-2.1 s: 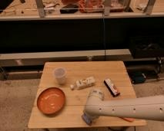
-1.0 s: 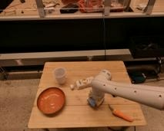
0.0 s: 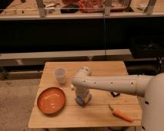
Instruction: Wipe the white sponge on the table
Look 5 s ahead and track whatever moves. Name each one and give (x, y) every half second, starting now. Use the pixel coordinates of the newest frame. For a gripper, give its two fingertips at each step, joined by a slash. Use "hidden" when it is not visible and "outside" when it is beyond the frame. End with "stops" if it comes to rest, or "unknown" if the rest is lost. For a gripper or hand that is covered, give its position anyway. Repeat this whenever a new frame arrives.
white sponge: (84, 99) (82, 103) (81, 107) (81, 108) (85, 111) (93, 114) (99, 115) (98, 111) (98, 106) (98, 101) (93, 98)
robot's right gripper: (86, 104)/(76, 97) (84, 108)/(74, 101) (82, 113)/(72, 106) (83, 115)/(73, 108) (83, 115)/(73, 108) (94, 123)/(84, 113) (103, 124)/(94, 113) (101, 119)/(92, 108) (101, 113)/(92, 103) (100, 107)/(92, 98) (95, 104)/(86, 95)

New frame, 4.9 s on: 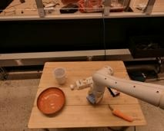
white sponge: (94, 97) (89, 99) (86, 103) (87, 107) (89, 110) (90, 114) (94, 112) (96, 108) (95, 104) (92, 101) (89, 98)
robot's right gripper: (96, 104)/(87, 95) (90, 105)/(81, 97) (87, 108)/(77, 101) (84, 115)/(74, 108) (86, 119)/(77, 110) (93, 122)/(84, 112) (97, 120)/(88, 110) (99, 115)/(90, 105) (99, 110)/(90, 101) (96, 106)/(87, 97) (90, 104)/(81, 96)

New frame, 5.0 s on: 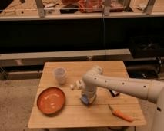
white sponge: (89, 98) (84, 99) (83, 102) (81, 106) (86, 110) (88, 114) (94, 114) (94, 109) (93, 103) (89, 101) (84, 102)
robot's right gripper: (90, 104)/(81, 96) (85, 105)/(76, 98) (85, 108)/(75, 101) (83, 111)/(73, 104) (88, 117)/(78, 108) (91, 122)/(82, 112) (97, 123)/(89, 112) (95, 117)/(87, 106) (94, 109)/(85, 99) (91, 107)/(83, 98) (85, 107)/(76, 98)

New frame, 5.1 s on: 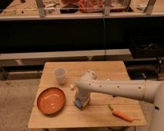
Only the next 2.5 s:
white sponge: (82, 102) (85, 107) (88, 111) (91, 114) (95, 110) (96, 105)
robot's right gripper: (84, 107)/(75, 99) (83, 113)/(73, 105) (85, 119)/(75, 111) (95, 123)/(85, 114) (98, 119)/(89, 109) (99, 112)/(90, 102)

